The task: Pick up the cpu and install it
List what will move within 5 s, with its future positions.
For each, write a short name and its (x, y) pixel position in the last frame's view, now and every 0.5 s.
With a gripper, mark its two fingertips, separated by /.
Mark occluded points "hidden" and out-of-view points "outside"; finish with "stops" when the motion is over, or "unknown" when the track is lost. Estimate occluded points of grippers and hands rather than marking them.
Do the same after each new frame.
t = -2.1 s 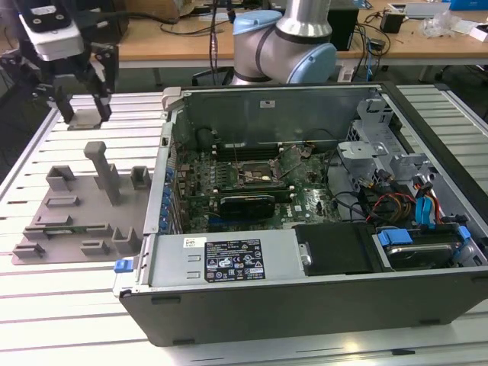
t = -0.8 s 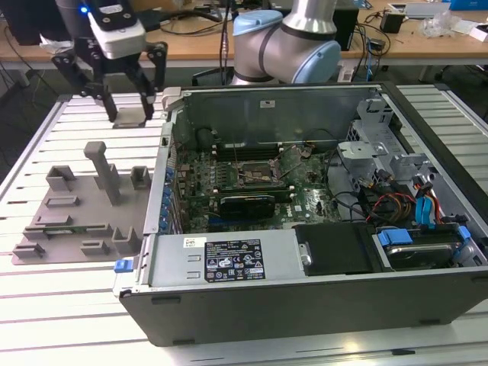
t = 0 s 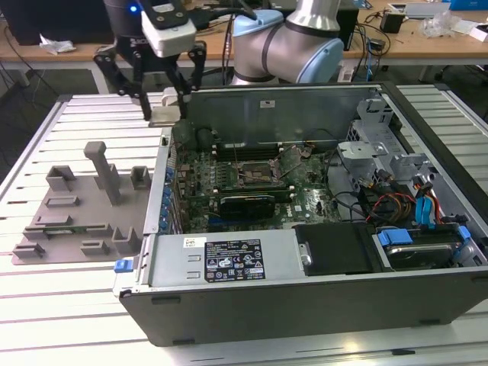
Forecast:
square silver CPU: (165, 117) (186, 116) (207, 115) (229, 114) (245, 113) (258, 113) (270, 113) (271, 119) (270, 124) (269, 129) (268, 134)
gripper: (184, 116)/(153, 117) (200, 116)/(170, 117) (219, 116)/(189, 117) (240, 115)/(210, 116) (266, 115)/(236, 116) (283, 114)/(253, 116) (288, 114)/(259, 116) (287, 120)/(258, 122) (285, 126)/(257, 127) (283, 130)/(256, 131) (282, 136)/(255, 137)

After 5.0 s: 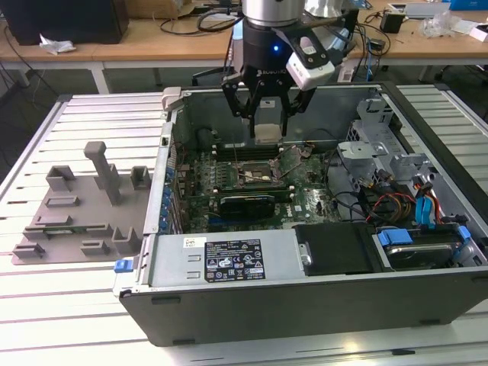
square silver CPU: (268, 134) (267, 138) (265, 142) (264, 146) (261, 146) (258, 146) (258, 148) (257, 149) stops
gripper: (282, 136)/(255, 137) (281, 141)/(255, 142) (280, 144)/(254, 146) (277, 146)/(252, 148) (274, 146)/(250, 147) (270, 147)/(246, 148) (268, 151)/(244, 152) stops

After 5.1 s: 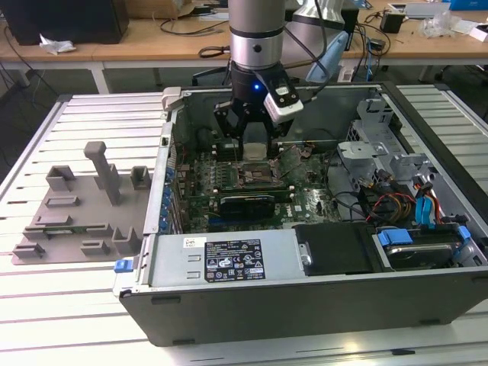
gripper: (268, 153)/(244, 153) (267, 154)/(244, 152) (267, 155)/(244, 152) (267, 156)/(244, 151) (266, 157)/(245, 151) (265, 158)/(245, 150) (265, 159)/(245, 150) (263, 160)/(246, 149) (261, 161)/(247, 148) stops

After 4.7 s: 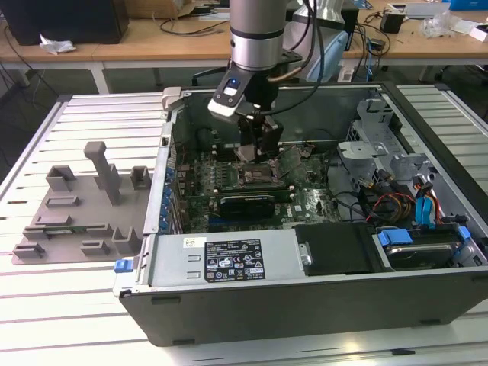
square silver CPU: (249, 153) (249, 153) (250, 153) (250, 153) (251, 154) (252, 155) (253, 156) (256, 158) (257, 161) (258, 166) (258, 168)
gripper: (259, 162)/(249, 148) (257, 163)/(250, 148) (256, 163)/(251, 148) (255, 164)/(252, 149) (255, 164)/(252, 149) (255, 166)/(252, 151) (258, 167)/(254, 152) (261, 168)/(257, 153) (262, 171)/(258, 156) (262, 176)/(258, 161) (262, 178)/(258, 163)

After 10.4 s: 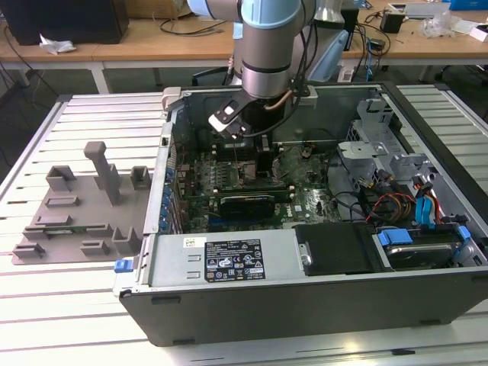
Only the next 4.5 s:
gripper: (261, 178)/(258, 158) (261, 173)/(259, 154) (261, 172)/(259, 156) (260, 167)/(260, 163) (260, 165)/(260, 165) (260, 162)/(260, 162) (260, 159)/(260, 159) stops

